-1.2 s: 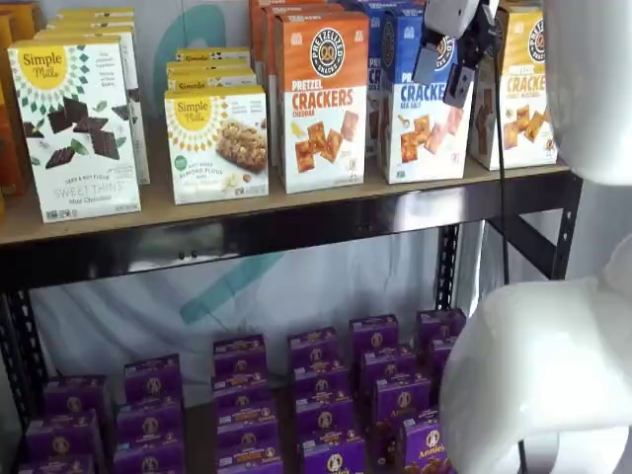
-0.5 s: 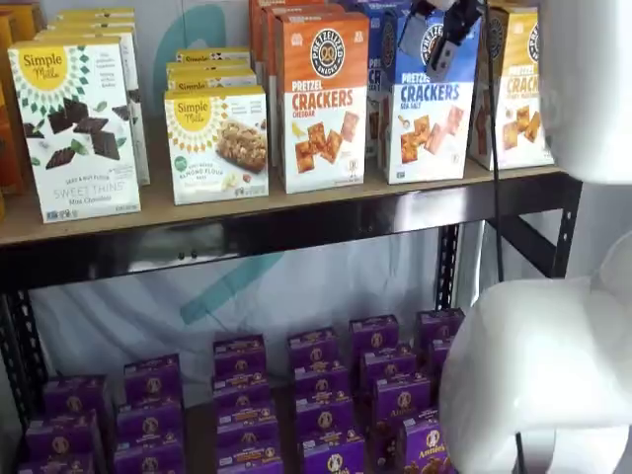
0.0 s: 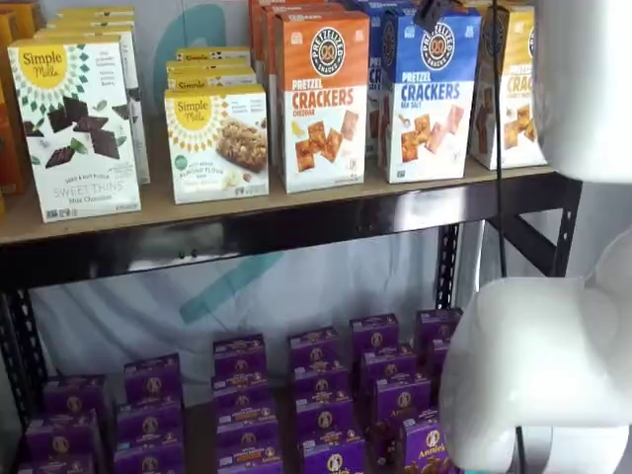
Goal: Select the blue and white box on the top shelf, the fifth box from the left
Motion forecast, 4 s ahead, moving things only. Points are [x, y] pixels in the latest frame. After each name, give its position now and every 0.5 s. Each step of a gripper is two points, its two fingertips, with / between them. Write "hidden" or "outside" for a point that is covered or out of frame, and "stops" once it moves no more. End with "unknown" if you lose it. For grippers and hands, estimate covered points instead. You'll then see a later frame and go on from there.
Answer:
robot gripper: [399, 4]/[423, 28] [407, 1]/[426, 20] [414, 8]/[431, 27] [418, 22]/[434, 40] [420, 35]/[437, 53] [422, 44]/[437, 59] [424, 50]/[434, 62] [425, 45]/[436, 56] [429, 44]/[440, 55]

